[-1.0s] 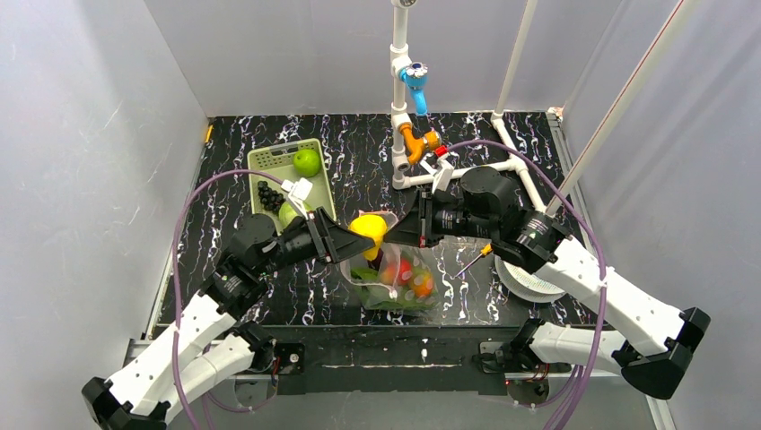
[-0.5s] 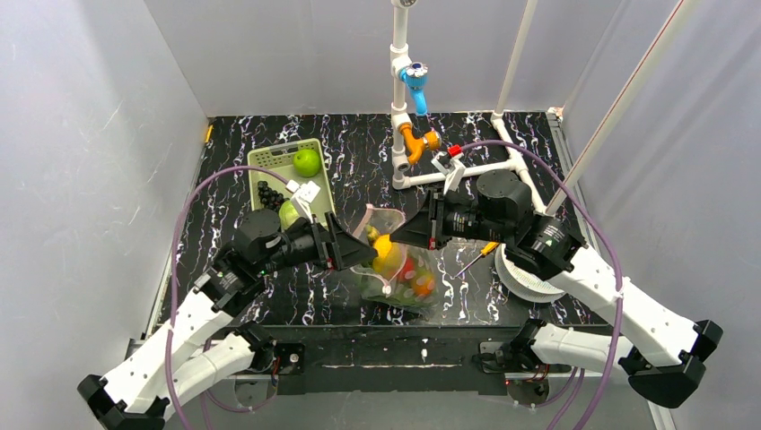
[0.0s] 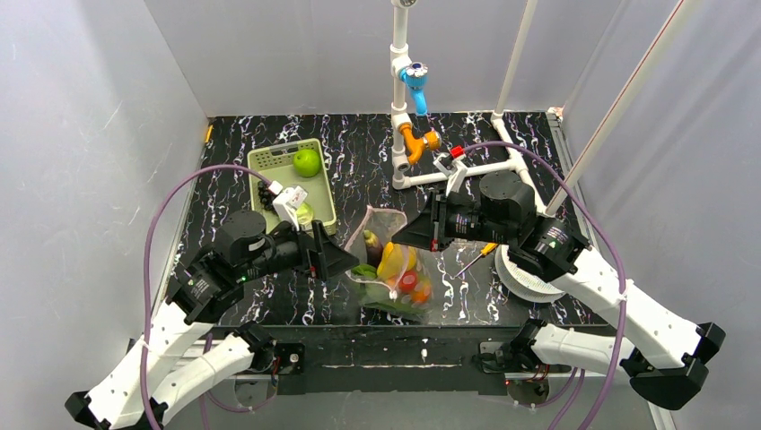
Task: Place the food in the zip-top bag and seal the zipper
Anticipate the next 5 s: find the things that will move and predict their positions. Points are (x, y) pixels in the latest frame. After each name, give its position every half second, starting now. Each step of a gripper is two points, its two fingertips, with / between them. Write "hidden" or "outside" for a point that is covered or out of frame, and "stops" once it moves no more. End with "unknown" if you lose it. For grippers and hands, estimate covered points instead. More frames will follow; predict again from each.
clear zip-top bag: (391, 264) (388, 269) (383, 270) (345, 257) (340, 265) (338, 258) (337, 257) (334, 266) (332, 272) stops
yellow bell pepper: (396, 261) (392, 262) (384, 260) (338, 249) (342, 248) (332, 251) (329, 257) (327, 261) (326, 264) stops
purple eggplant: (373, 249) (367, 261) (360, 265) (330, 259) (328, 258) (325, 260) (323, 259) (314, 260) (309, 263) (311, 269) (314, 271)
green leafy vegetable: (384, 292) (381, 297) (378, 301) (346, 293) (340, 294) (343, 292) (344, 287) (347, 287) (349, 287) (354, 293) (357, 295)
orange fruit: (419, 289) (417, 283) (413, 282) (361, 272) (360, 270) (358, 267) (357, 268) (358, 269) (361, 270) (367, 273) (370, 274)
red tomato: (405, 280) (402, 279) (397, 278) (349, 266) (358, 268) (351, 264) (350, 261) (354, 263) (358, 265) stops
robot's left gripper: (340, 253)/(359, 262) (336, 256)/(352, 262) (348, 266)/(348, 266) (327, 254)/(327, 254) (322, 253)/(322, 253) (319, 254)/(319, 254) (314, 255)/(314, 255) (309, 230)/(324, 250) (376, 234)/(377, 256) (382, 243)/(382, 252) (378, 232)/(382, 255)
robot's right gripper: (393, 238)/(393, 238) (386, 243)/(386, 243) (371, 239)/(371, 239) (343, 258)/(358, 241) (364, 284)/(375, 256) (371, 294)/(380, 260) (364, 259)/(368, 251) (365, 256)/(365, 256) stops

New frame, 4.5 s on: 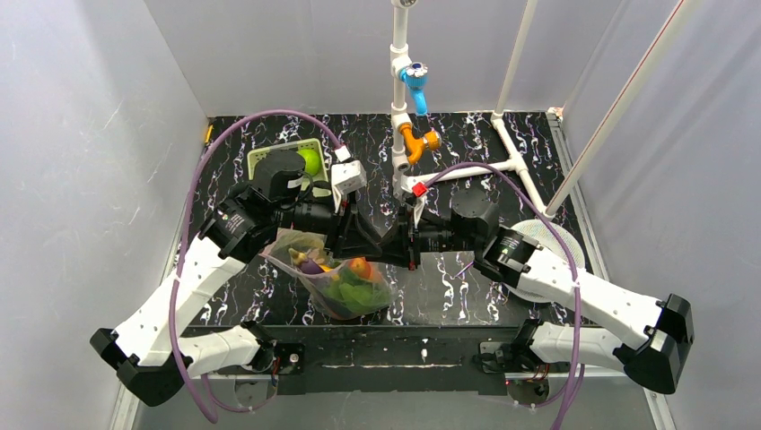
clear zip-top bag: (332, 272) (334, 273) (337, 274) (355, 273) (374, 271) (386, 260) (397, 244) (409, 230) (423, 222) (430, 222) (438, 221)
yellow bell pepper: (325, 267) (327, 268) (329, 268) (344, 272) (360, 276) (367, 272) (375, 265) (386, 241) (395, 227) (405, 216) (411, 209)
purple eggplant: (312, 270) (314, 272) (316, 273) (336, 280) (358, 287) (370, 277) (380, 260) (388, 232) (404, 210) hidden hidden
green leafy vegetable: (354, 293) (357, 295) (360, 296) (375, 286) (390, 276) (401, 265) (413, 249) (416, 238) (430, 230) (435, 229) (439, 228)
orange fruit: (367, 273) (370, 274) (373, 276) (376, 287) (380, 299) (389, 295) (402, 284) (403, 271) (403, 254) (403, 235) (404, 223)
red tomato: (359, 267) (362, 268) (364, 270) (378, 263) (394, 257) (404, 246) (415, 232) (419, 220) hidden hidden (430, 252)
robot's left gripper: (382, 242)/(382, 252) (380, 235)/(382, 256) (380, 236)/(383, 247) (381, 244)/(381, 245) (362, 245)/(362, 246) (311, 266)/(312, 266) (319, 252)/(320, 253) (317, 210)/(347, 223) (266, 220)/(303, 230) (267, 231)/(303, 239) (253, 238)/(289, 245)
robot's right gripper: (366, 256)/(366, 256) (368, 259)/(368, 259) (369, 258)/(369, 258) (372, 254)/(372, 254) (399, 233)/(399, 233) (424, 229)/(424, 229) (428, 222)/(428, 222) (448, 203)/(448, 203) (465, 207)/(465, 207) (481, 225)/(481, 225) (476, 231)/(500, 239)

